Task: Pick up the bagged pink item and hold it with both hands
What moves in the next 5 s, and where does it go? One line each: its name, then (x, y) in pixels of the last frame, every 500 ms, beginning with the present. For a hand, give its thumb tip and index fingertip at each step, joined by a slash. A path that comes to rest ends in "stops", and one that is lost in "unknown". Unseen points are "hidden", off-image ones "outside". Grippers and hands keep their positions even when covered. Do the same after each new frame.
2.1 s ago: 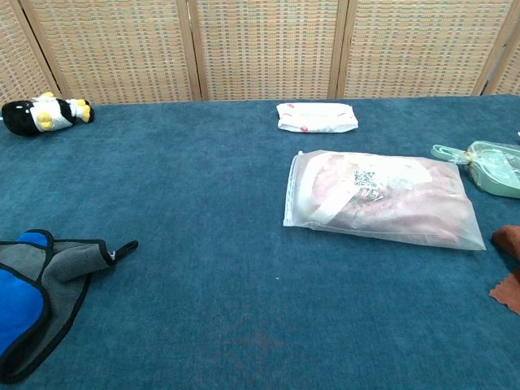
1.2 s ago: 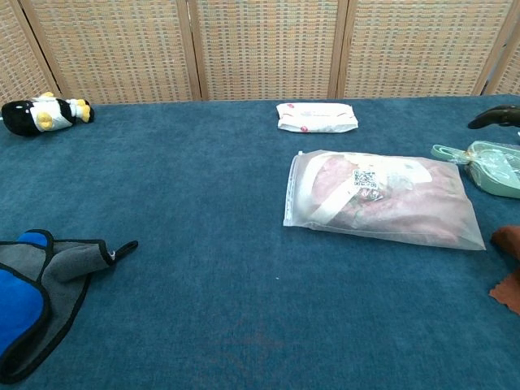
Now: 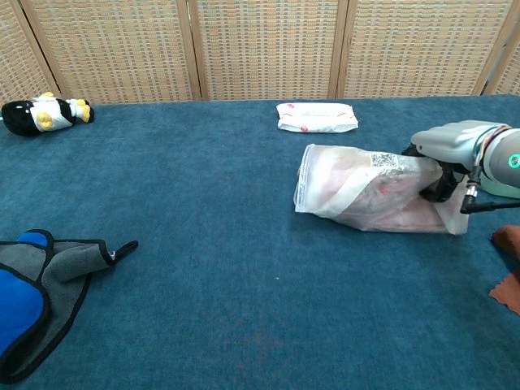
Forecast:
translucent plastic zip bag: (380, 190) (353, 142) (268, 122) (212, 118) (202, 114) (198, 111) (207, 115) (218, 131) (236, 143) (251, 131) (254, 132)
pink garment with cream ribbon: (382, 191) (356, 145) (272, 125) (217, 121) (208, 116) (206, 115) (212, 118) (222, 135) (238, 147) (253, 135) (256, 136)
left robot hand: outside outside outside (76, 110)/(98, 48) (106, 114)/(137, 39) (135, 102)/(165, 41) (152, 102)/(180, 45) (171, 103)/(193, 60) (196, 98)/(210, 77) (211, 89)/(223, 68) (218, 91)/(227, 73)
right robot hand: (422, 193)/(400, 169) (398, 153)/(387, 126) (328, 139)/(317, 111) (278, 137)/(267, 108) (268, 132)/(257, 103) (262, 126)/(252, 96) (265, 127)/(255, 97) (290, 148)/(267, 98) (363, 176)/(317, 94) (435, 193)/(380, 118) (440, 226)/(385, 166)

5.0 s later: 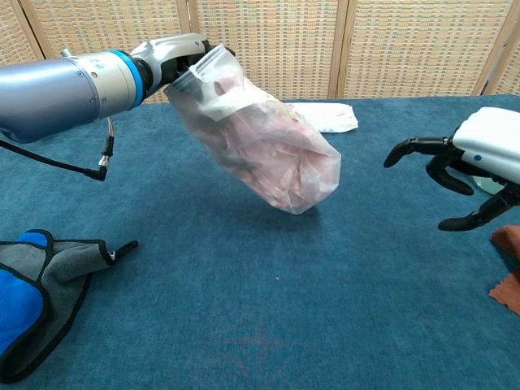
translucent plastic zip bag: (254, 132) (256, 134) (255, 134) (257, 135) (255, 133) (257, 133) (258, 133) (254, 131) (264, 130) (319, 144) (372, 162)
pink garment with cream ribbon: (256, 136) (258, 138) (257, 137) (258, 138) (257, 136) (258, 136) (258, 136) (255, 135) (231, 115) (153, 81) (74, 81)
left robot hand: (218, 91)/(227, 73) (219, 93)/(228, 76) (219, 93)/(227, 77) (222, 95)/(229, 79) (220, 93)/(228, 76) (223, 93)/(230, 77) (223, 91)/(230, 77) (220, 88)/(227, 74) (193, 74)/(201, 58) (161, 58)/(172, 42) outside
right robot hand: (440, 226)/(385, 166) (395, 217)/(344, 156) (352, 201)/(314, 165) (336, 197)/(301, 167) (334, 197)/(308, 176) (342, 191)/(322, 179) (342, 189)/(333, 183) (338, 189)/(332, 184) (362, 182)/(356, 178) (423, 164)/(416, 161) (470, 147)/(462, 145)

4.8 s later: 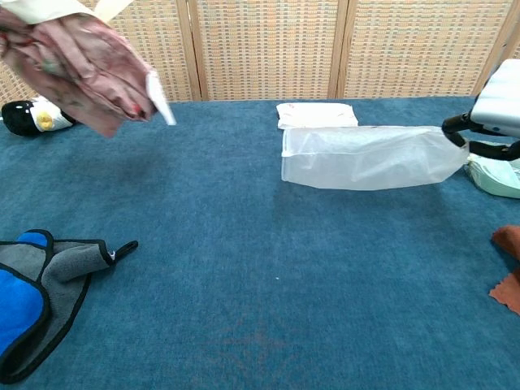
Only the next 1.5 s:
translucent plastic zip bag: (370, 158) (374, 169) (377, 180) (380, 192)
pink garment with cream ribbon: (77, 65) (70, 106) (63, 146) (55, 187)

